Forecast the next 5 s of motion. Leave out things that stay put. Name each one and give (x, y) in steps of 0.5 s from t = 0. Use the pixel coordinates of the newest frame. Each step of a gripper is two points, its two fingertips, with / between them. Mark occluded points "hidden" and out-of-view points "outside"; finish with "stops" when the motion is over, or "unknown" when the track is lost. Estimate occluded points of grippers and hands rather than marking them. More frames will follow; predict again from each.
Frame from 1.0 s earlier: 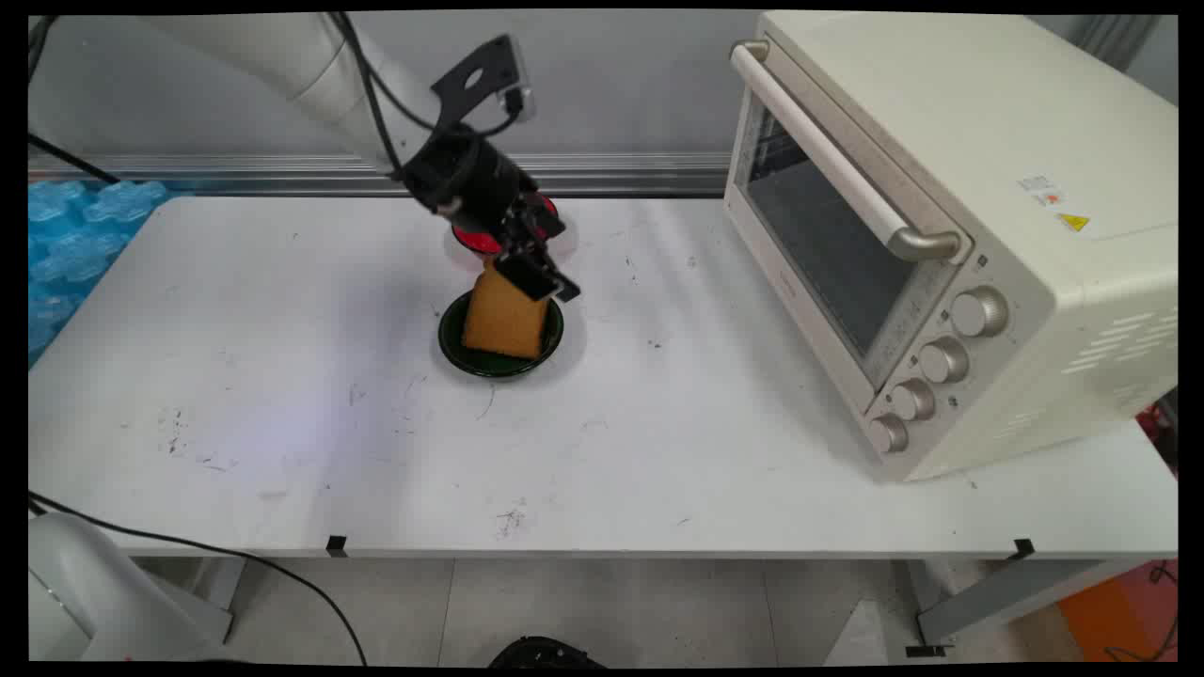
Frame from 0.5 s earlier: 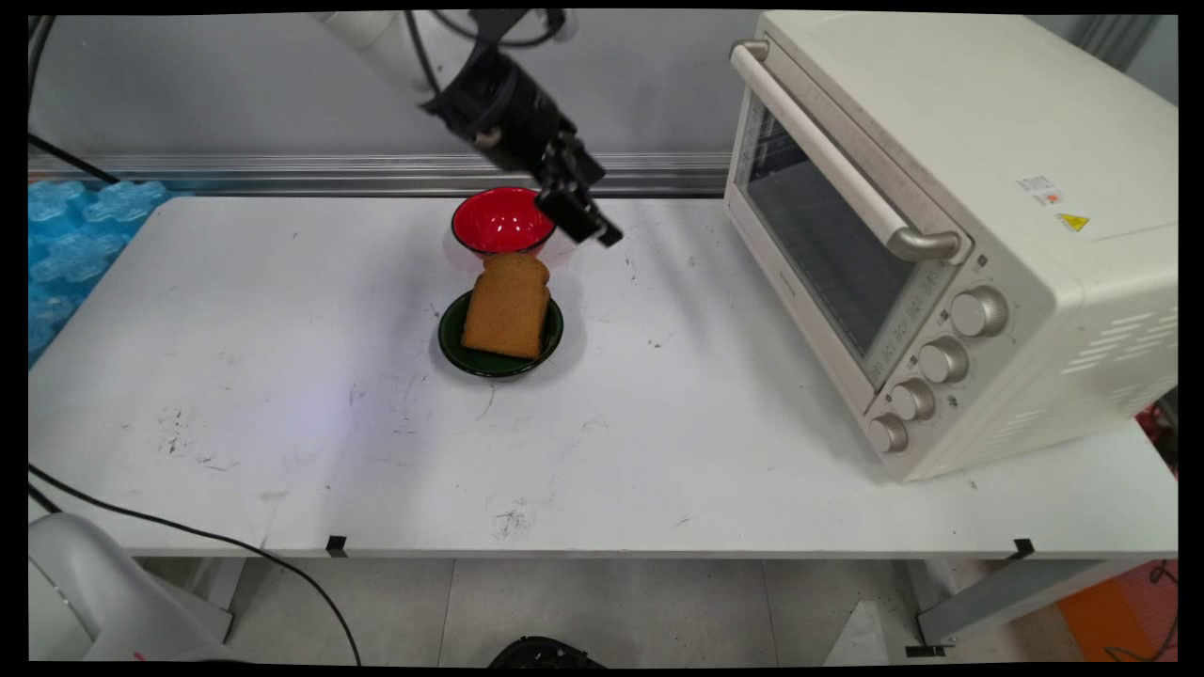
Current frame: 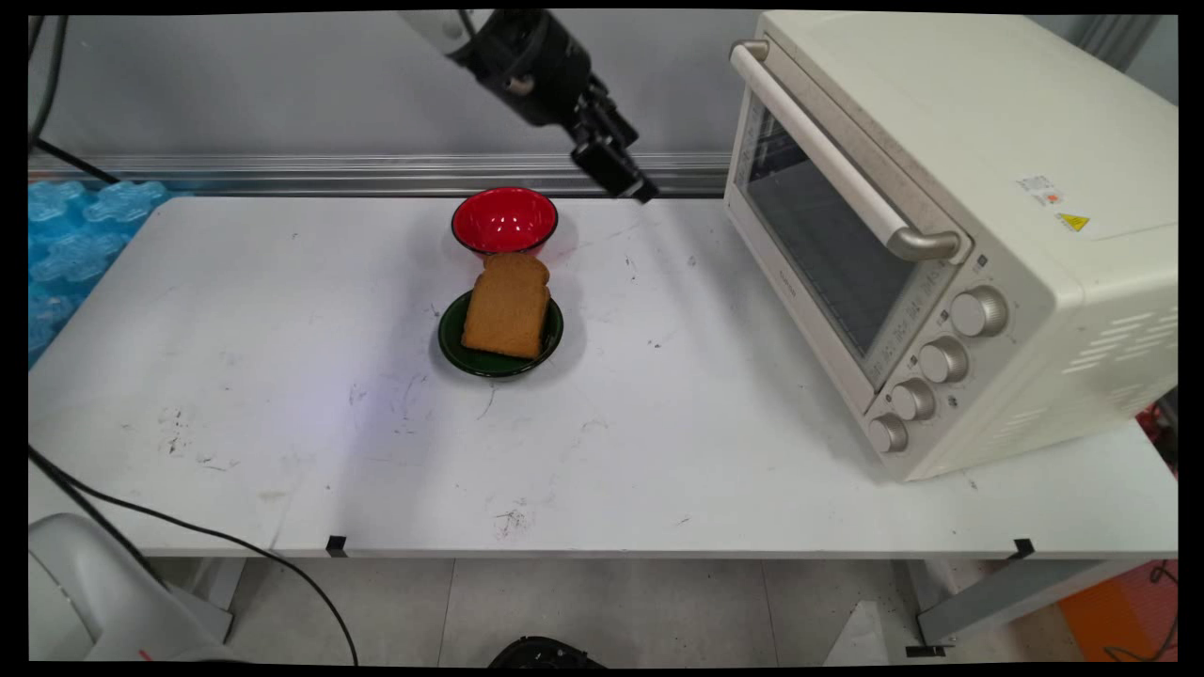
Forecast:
cream toaster oven door: (837, 216) (837, 216) (837, 216) (837, 216) (837, 216) (837, 216) (837, 216) (837, 216) (837, 216) (829, 220) (813, 227)
black robot gripper: (649, 196)/(630, 137) (700, 127)/(674, 84) (750, 86)/(722, 47) (797, 54)/(769, 16) (816, 56)/(794, 23) (824, 79)/(806, 54) (831, 97)/(815, 76) (835, 114)/(822, 95) (835, 128)/(822, 109) (820, 141)/(808, 122) (790, 157)/(778, 139)

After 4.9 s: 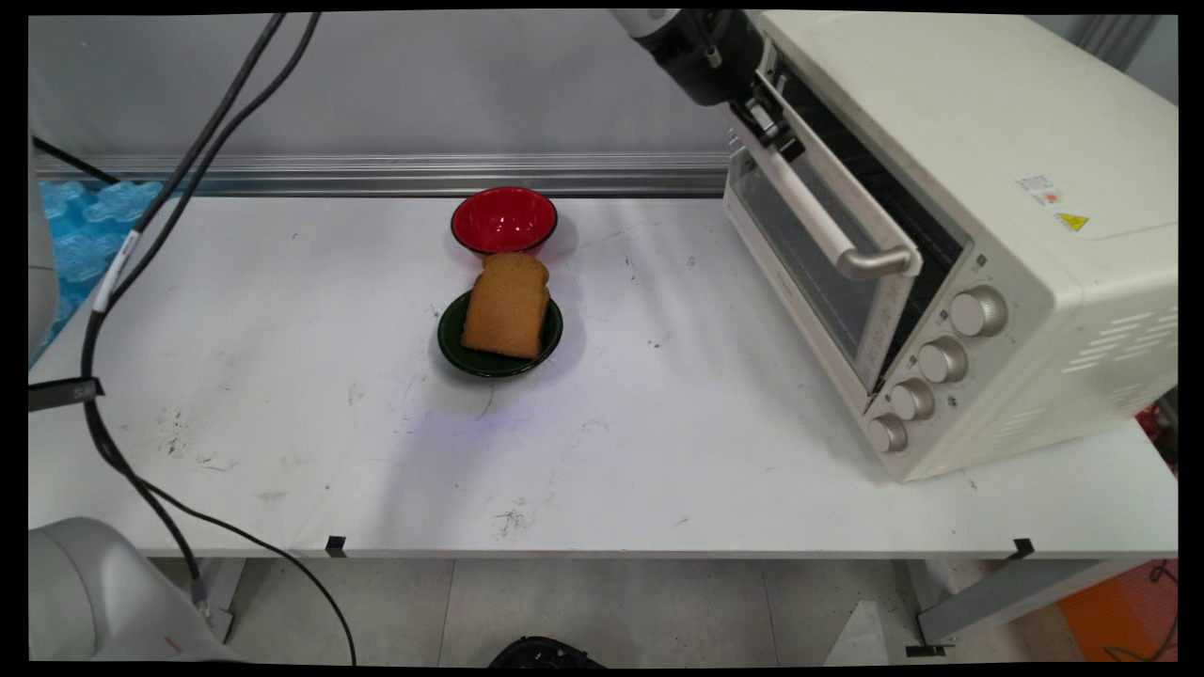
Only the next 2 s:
cream toaster oven door: (816, 226) (790, 238) (768, 248) (751, 258) (741, 263)
black robot gripper: (796, 154)/(785, 135) (750, 178)/(739, 159) (717, 199)/(707, 181) (697, 223)/(687, 204) (685, 237)/(675, 218)

